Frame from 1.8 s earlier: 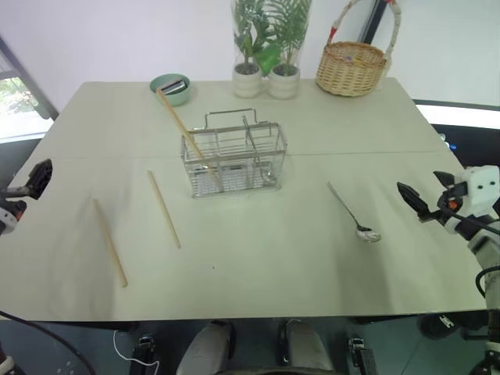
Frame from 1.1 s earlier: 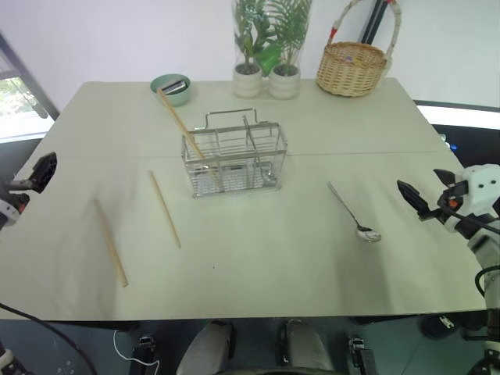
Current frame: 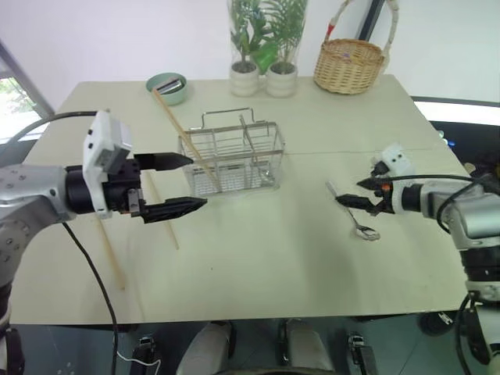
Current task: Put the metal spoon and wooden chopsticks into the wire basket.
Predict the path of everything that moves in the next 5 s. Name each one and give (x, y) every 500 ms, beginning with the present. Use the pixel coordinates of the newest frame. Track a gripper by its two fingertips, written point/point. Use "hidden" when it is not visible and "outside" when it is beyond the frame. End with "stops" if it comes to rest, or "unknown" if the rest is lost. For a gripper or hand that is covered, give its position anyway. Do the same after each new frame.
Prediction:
metal spoon: (354, 216) (354, 216) (352, 212) (334, 127) (306, 90) (278, 120) (250, 150) (250, 149) (254, 150) (262, 150) (262, 150)
wooden chopstick: (108, 246) (108, 246) (108, 246) (102, 249) (98, 251) (98, 251) (98, 251) (97, 251) (101, 248) (108, 243) (108, 243)
wooden chopstick: (162, 211) (162, 211) (162, 211) (156, 212) (152, 213) (152, 213) (152, 213) (152, 213) (156, 212) (162, 209) (162, 209)
left gripper: (194, 161)/(208, 201) (200, 161)/(213, 202) (204, 157)/(215, 199) (196, 142)/(210, 182) (186, 130)/(205, 167) (180, 122)/(200, 158) (173, 114)/(196, 149) (134, 96)/(167, 122) (61, 150)/(101, 155) (56, 197)/(94, 192) (74, 205)/(103, 200)
right gripper: (356, 184)/(335, 198) (351, 204)/(340, 211) (347, 208)/(342, 211) (330, 127)/(328, 130) (310, 79)/(301, 82) (293, 84)/(274, 87) (276, 89)/(248, 93) (314, 101)/(303, 133) (315, 150)/(317, 194) (305, 155)/(306, 197) (304, 155)/(304, 196)

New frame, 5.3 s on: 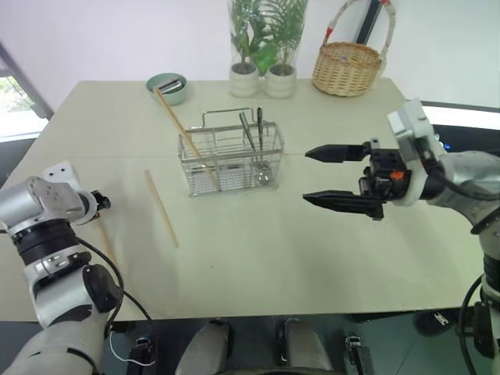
wooden chopstick: (108, 243) (112, 241) (42, 180) (104, 112) (173, 69) (190, 104) (202, 133) stops
left gripper: (84, 209)/(108, 205) (94, 211)/(98, 209) (12, 144)/(16, 142) (72, 61)/(77, 61) (149, 0)/(154, 0) (164, 39)/(187, 37) (177, 70)/(214, 67) outside (74, 128)/(114, 127) (124, 177)/(156, 175) (143, 181)/(166, 180)
right gripper: (304, 155)/(302, 196) (305, 153)/(303, 195) (309, 152)/(305, 193) (311, 142)/(305, 181) (313, 130)/(304, 169) (316, 127)/(306, 164) (318, 125)/(306, 161) (313, 125)/(303, 163) (308, 127)/(299, 165) (305, 130)/(296, 168) (302, 130)/(292, 167)

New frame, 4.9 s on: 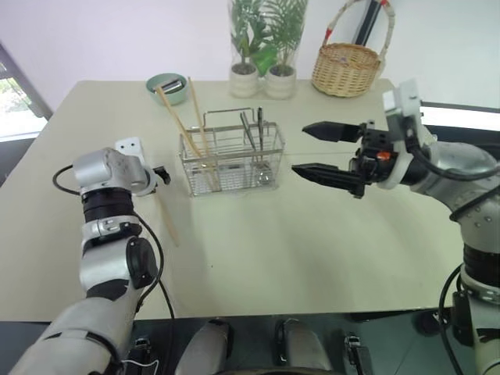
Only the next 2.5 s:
wooden chopstick: (162, 209) (162, 209) (119, 117) (130, 32) (205, 93) (211, 139)
left gripper: (141, 181)/(169, 180) (152, 181)/(157, 180) (94, 77)/(99, 76) outside (196, 16)/(205, 17) (197, 60)/(222, 63)
right gripper: (302, 130)/(291, 167) (304, 129)/(292, 166) (306, 131)/(295, 168) (308, 135)/(298, 172) (310, 132)/(298, 168) (311, 126)/(298, 162)

